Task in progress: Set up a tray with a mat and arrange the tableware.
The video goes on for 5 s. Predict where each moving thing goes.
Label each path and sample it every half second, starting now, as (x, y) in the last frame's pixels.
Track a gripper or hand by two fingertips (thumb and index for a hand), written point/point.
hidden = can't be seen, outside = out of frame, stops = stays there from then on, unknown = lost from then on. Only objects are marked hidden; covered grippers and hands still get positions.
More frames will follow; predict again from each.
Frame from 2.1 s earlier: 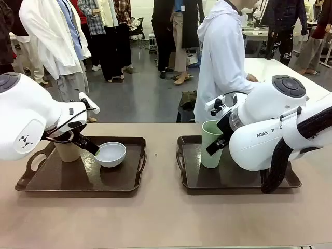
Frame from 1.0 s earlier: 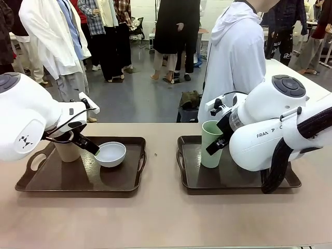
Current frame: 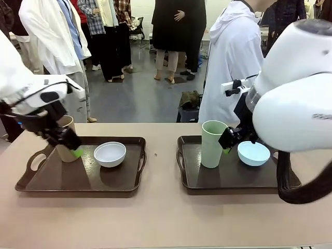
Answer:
beige cloth mat: hidden hidden (283, 76) (263, 84) (229, 86) (192, 88) (158, 91) (136, 98) (124, 103) (107, 105) (95, 107)
hand on the left: outside (283, 77)/(287, 79) (285, 73)/(289, 76) (263, 81)/(265, 85) (224, 82)/(225, 86) (182, 81)/(181, 85) (148, 81)/(145, 85) (129, 85)/(125, 89) (113, 90)/(109, 94) (92, 94)/(88, 98) (75, 97)/(72, 101)
hand on the right: outside (270, 72)/(274, 73) (266, 65)/(270, 67) (259, 74)/(263, 77) (232, 79)/(236, 83) (201, 83)/(204, 88) (170, 89)/(172, 94) (149, 97)/(150, 102) (138, 101)/(140, 106) (123, 99)/(127, 105) (112, 98)/(116, 104)
robot's left gripper: (79, 154)/(58, 145) (60, 147)/(36, 142) (38, 115)/(21, 124) outside outside stops
robot's right gripper: (250, 142)/(225, 151) (258, 151)/(231, 153) (301, 139)/(282, 128) outside/(328, 137) outside/(331, 144) stops

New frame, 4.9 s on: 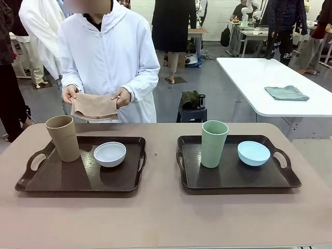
beige cloth mat: (94, 107) (95, 106) (96, 106) (96, 103) (94, 94) (102, 82) (106, 84) (109, 89) (112, 94) (113, 96) (114, 96)
hand on the left: (75, 97)/(72, 101) (75, 96)/(72, 100) (76, 94)/(72, 98) (76, 89)/(73, 93) (76, 69)/(77, 73) (92, 57)/(95, 64) (101, 59)/(102, 66) (106, 64)/(106, 72) (110, 68)/(109, 76) stops
hand on the right: (112, 98)/(116, 104) (112, 97)/(117, 103) (113, 95)/(118, 102) (114, 95)/(118, 101) (112, 98)/(115, 105) (115, 84)/(114, 95) (117, 77)/(114, 87) (117, 73)/(114, 81) (117, 70)/(114, 76) (114, 70)/(112, 75) (111, 70)/(109, 73)
robot's left gripper: outside outside outside outside outside (0, 119)/outside (6, 105)/outside (14, 106)/(10, 99) (44, 97)/(39, 91) (32, 100)/(29, 94) (33, 101)/(29, 94)
robot's right gripper: outside/(331, 143) outside/(331, 143) outside/(331, 143) outside/(331, 143) outside/(331, 143) (328, 145)/(311, 134) (261, 136)/(235, 131) (195, 138)/(163, 133) (186, 138)/(155, 133) stops

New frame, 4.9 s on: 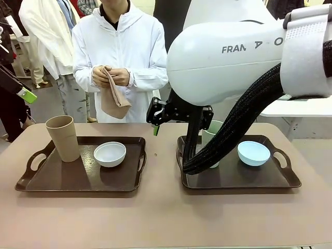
beige cloth mat: (114, 96) (113, 93) (105, 86) (101, 88) (94, 78) (90, 75) (92, 81) (102, 77) (104, 76) (102, 78) (100, 80)
hand on the left: (110, 68)/(108, 77) (107, 68)/(107, 75) (93, 65)/(96, 70) (74, 63)/(75, 70) (59, 47)/(65, 55) (74, 34)/(75, 40) (95, 44)/(94, 50) (98, 56)/(100, 61) (98, 56)/(100, 60) (96, 47)/(96, 52) (95, 41)/(92, 47)
hand on the right: (110, 70)/(108, 73) (112, 69)/(110, 72) (117, 63)/(115, 67) outside outside outside outside (108, 47)/(106, 51) (110, 51)/(107, 55) (114, 59)/(108, 62) (116, 65)/(109, 68)
robot's left gripper: (33, 101)/(29, 94) (31, 111)/(30, 103) (33, 126)/(43, 113) (31, 122)/(43, 111) (28, 126)/(41, 115) (27, 133)/(43, 117) (34, 134)/(44, 118) (39, 139)/(51, 126) (42, 141)/(55, 127) (46, 140)/(58, 127) (55, 139)/(66, 125)
robot's right gripper: (188, 138)/(157, 133) (184, 141)/(153, 136) (166, 154)/(138, 151) (155, 152)/(128, 149) (156, 152)/(129, 149) (151, 157)/(124, 155) (148, 162)/(122, 160) (143, 162)/(119, 158) (140, 153)/(117, 150) (137, 151)/(114, 151) (136, 151)/(113, 152)

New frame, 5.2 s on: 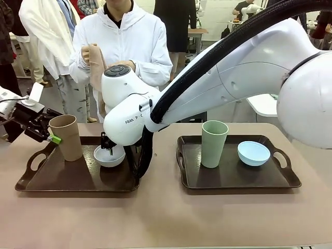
tall beige cup: (67, 137) (68, 137) (68, 137) (64, 134) (54, 125) (44, 116) (26, 93) (21, 90) stops
white bowl: (110, 154) (110, 154) (110, 154) (107, 149) (100, 137) (94, 125) (95, 107) (93, 102) stops
beige cloth mat: (100, 81) (99, 85) (103, 88) (105, 90) (106, 91) (106, 93) (109, 88) (106, 82) (96, 107) (81, 129) (77, 145)
hand on the left: (96, 45)/(92, 50) (100, 51)/(95, 54) (103, 55)/(99, 59) (99, 56)/(97, 61) (91, 57)/(88, 62) (83, 58)/(79, 63) (61, 49)/(63, 57) (49, 35)/(50, 42) (40, 76)/(39, 82) (16, 119)/(15, 125) (3, 141)/(2, 147)
hand on the right: (114, 64)/(107, 67) (104, 55)/(103, 59) (106, 56)/(103, 60) (107, 58)/(104, 62) outside outside (167, 59)/(164, 64) (167, 52)/(164, 58) (152, 84)/(149, 90) (143, 119)/(139, 125) (140, 143)/(140, 148)
robot's left gripper: (58, 141)/(69, 127) (64, 147)/(74, 133) (72, 146)/(75, 142) (68, 148)/(76, 138) (67, 149)/(75, 138) (48, 136)/(59, 126) (21, 103)/(34, 92) stops
robot's right gripper: (137, 151)/(114, 152) (137, 151)/(115, 152) (128, 154)/(122, 155) (125, 155)/(125, 155) (125, 153)/(124, 153) (116, 135)/(114, 135) (116, 103)/(115, 102) stops

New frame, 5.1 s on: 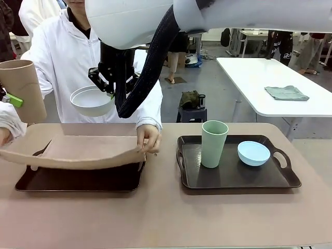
tall beige cup: (21, 90) (21, 90) (21, 90) (21, 90) (21, 90) (25, 95) (37, 110) (46, 122) (51, 128) (56, 134) (62, 138)
white bowl: (92, 101) (92, 101) (92, 101) (92, 101) (92, 101) (94, 106) (99, 119) (105, 130) (109, 136) (111, 144) (109, 153)
beige cloth mat: (77, 148) (79, 157) (80, 165) (82, 173) stops
hand on the left: (2, 145)/(0, 150) (20, 140)/(17, 144) (38, 135)/(35, 138) (57, 131)/(52, 132) (71, 118)/(74, 122) (85, 119)/(85, 123) (85, 123)/(82, 127) (87, 123)/(85, 127) (97, 122)/(94, 126) (103, 121)/(101, 124) (105, 119)/(103, 121)
hand on the right: (140, 147)/(141, 152) (142, 141)/(144, 146) (144, 136)/(147, 140) (145, 131)/(150, 133) (150, 120)/(151, 123) (156, 120)/(158, 124) (156, 123)/(159, 127) (156, 123)/(158, 127) (161, 123)/(162, 127) (163, 122)/(165, 127) (163, 121)/(166, 125)
robot's left gripper: (22, 104)/(34, 94) (22, 104)/(34, 94) (22, 104)/(34, 94) (22, 104)/(34, 94) (22, 104)/(34, 94) (22, 105)/(34, 95) (37, 126)/(49, 113) (47, 140)/(59, 126) (53, 145)/(63, 133) (53, 146)/(63, 133) (60, 150)/(70, 137)
robot's right gripper: (116, 103)/(115, 103) (116, 103)/(115, 103) (116, 103)/(115, 103) (116, 103)/(115, 103) (116, 103)/(115, 103) (116, 104)/(115, 104) (119, 120)/(118, 120) (127, 132)/(126, 132) (131, 142)/(130, 142) (130, 140)/(129, 140) (126, 152)/(125, 152)

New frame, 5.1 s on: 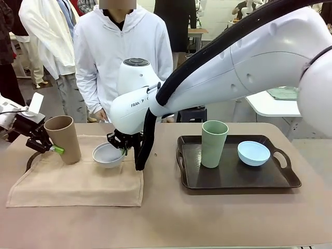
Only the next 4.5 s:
green cloth mat: (286, 93) (286, 93) (286, 93) (286, 93) (286, 93) (286, 93) (286, 93) (288, 93) (288, 92) (290, 84)
hand on the left: (106, 118)/(103, 121) (104, 124)/(101, 127) outside outside outside (264, 92)/(261, 98) (277, 95)/(275, 99) (290, 96)/(289, 100) (292, 94)/(290, 98) (293, 84)/(291, 88)
hand on the right: (163, 121)/(166, 125) outside (187, 109)/(189, 113) (197, 103)/(199, 106) (213, 94)/(215, 96) (229, 84)/(232, 86) (250, 81)/(254, 83) (268, 81)/(272, 83) (275, 81)/(279, 84) (278, 74)/(282, 77)
robot's left gripper: (61, 152)/(71, 138) (66, 154)/(75, 140) (62, 154)/(73, 139) (47, 154)/(57, 140) (23, 143)/(25, 129) (17, 131)/(6, 116) (25, 119)/(15, 106) stops
robot's right gripper: (126, 153)/(125, 153) (135, 154)/(118, 155) (134, 151)/(120, 153) (143, 135)/(119, 138) (160, 130)/(134, 135) (171, 113)/(141, 119) (179, 107)/(148, 114) stops

